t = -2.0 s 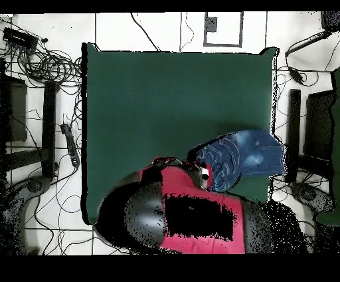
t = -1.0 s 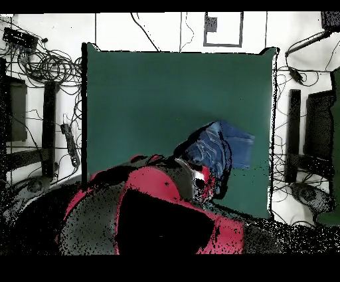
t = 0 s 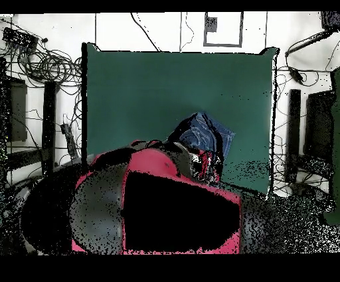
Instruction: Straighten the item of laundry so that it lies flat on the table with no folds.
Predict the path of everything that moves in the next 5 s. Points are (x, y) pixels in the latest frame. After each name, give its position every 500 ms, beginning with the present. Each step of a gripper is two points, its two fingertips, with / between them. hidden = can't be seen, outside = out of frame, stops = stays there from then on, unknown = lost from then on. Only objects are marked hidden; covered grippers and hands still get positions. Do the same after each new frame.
blue denim jeans: (201, 145) (201, 143) (207, 143) (224, 152) (249, 172) (251, 185) (249, 194) (264, 207) (293, 220) (326, 240) (316, 211)
gripper: (194, 147)/(194, 148) (192, 145)/(192, 145) (199, 147)/(200, 147) (244, 159)/(244, 159) (292, 183)/(293, 183) (290, 212)/(291, 213) (281, 230)/(281, 231) (324, 262)/(324, 262) outside outside outside

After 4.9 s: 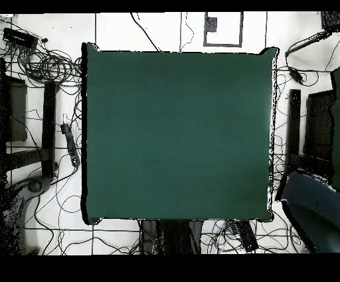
blue denim jeans: (316, 212) (314, 205) (316, 205) (314, 197) (315, 197) (315, 189) (310, 183) (309, 182) (305, 181) (299, 177) (289, 175)
gripper: outside outside outside outside outside outside outside outside outside (322, 194)/(322, 194) (293, 196)/(293, 196)

